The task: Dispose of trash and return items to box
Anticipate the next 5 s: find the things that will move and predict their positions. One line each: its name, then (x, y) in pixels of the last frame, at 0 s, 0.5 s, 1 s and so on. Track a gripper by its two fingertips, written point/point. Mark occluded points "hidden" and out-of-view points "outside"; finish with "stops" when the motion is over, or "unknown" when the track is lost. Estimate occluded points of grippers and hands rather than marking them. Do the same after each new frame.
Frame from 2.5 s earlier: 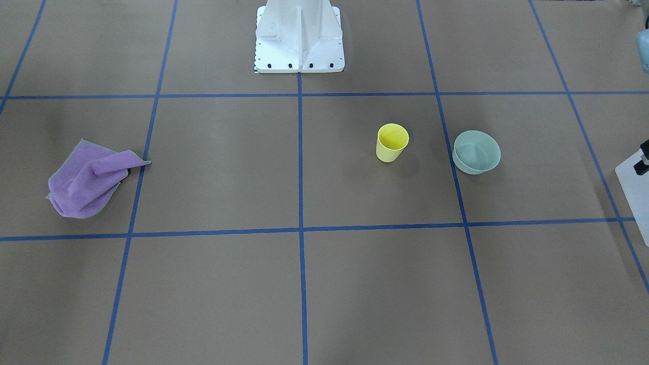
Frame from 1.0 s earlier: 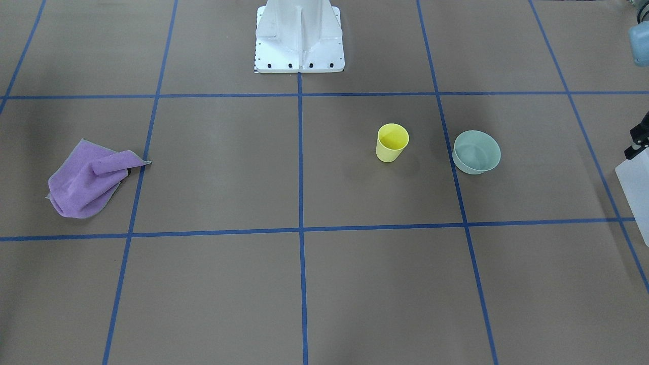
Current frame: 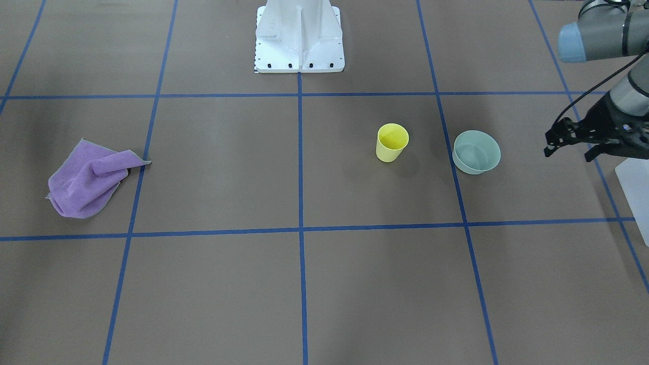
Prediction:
pale green bowl: (477, 152) (477, 152) (474, 152) (471, 151) (509, 150) hidden hidden hidden hidden hidden hidden
robot's left gripper: (565, 161)/(528, 155) (525, 161)/(492, 156) (509, 160)/(481, 156) (494, 160)/(485, 158) (522, 154)/(521, 154) (639, 173)/(638, 173) outside outside outside outside outside

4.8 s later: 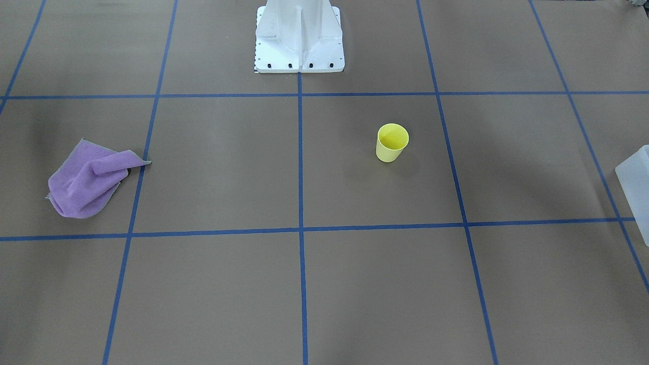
yellow cup: (391, 143) (391, 143) (391, 143) (391, 143) (391, 143) (391, 143) (391, 143) (391, 143) (391, 143) (391, 143) (417, 142)
robot's left gripper: outside outside (574, 167)/(545, 161) (474, 164)/(449, 152) (454, 169)/(428, 154) (441, 169)/(413, 155) (433, 165)/(405, 152) (429, 159)/(402, 146) (421, 154)/(395, 140) (416, 151)/(400, 143) (408, 145)/(407, 145)

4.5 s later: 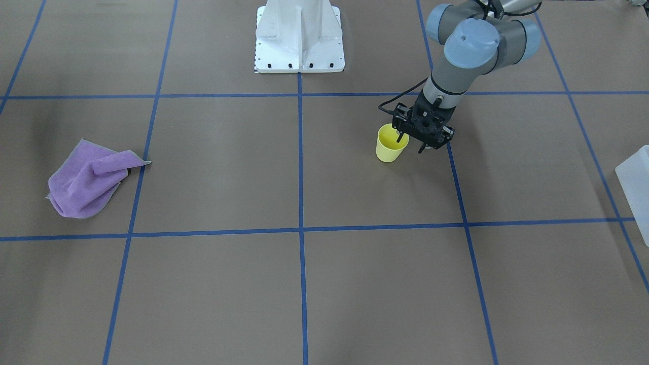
yellow cup: (391, 143) (417, 142) (443, 141) (508, 150) (605, 168) hidden hidden hidden hidden hidden hidden
robot's left gripper: (416, 151)/(400, 143) (408, 145)/(407, 145) (439, 137)/(439, 136) (524, 158)/(524, 157) (647, 173)/(646, 173) outside outside outside outside outside outside

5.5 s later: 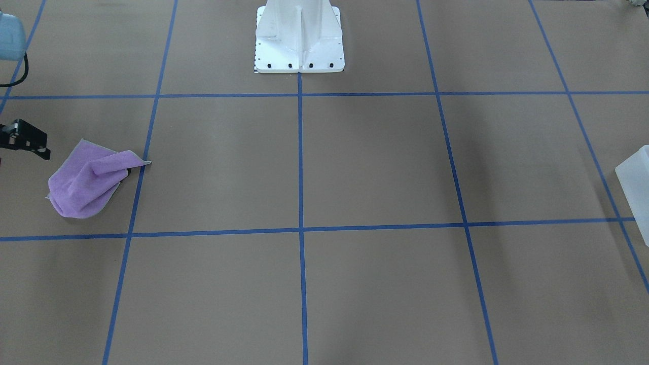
robot's right gripper: (35, 154)/outside (73, 181)/(31, 188) (89, 184)/(52, 188) (86, 185)/(65, 187) (64, 178)/(63, 179) outside outside outside outside outside outside

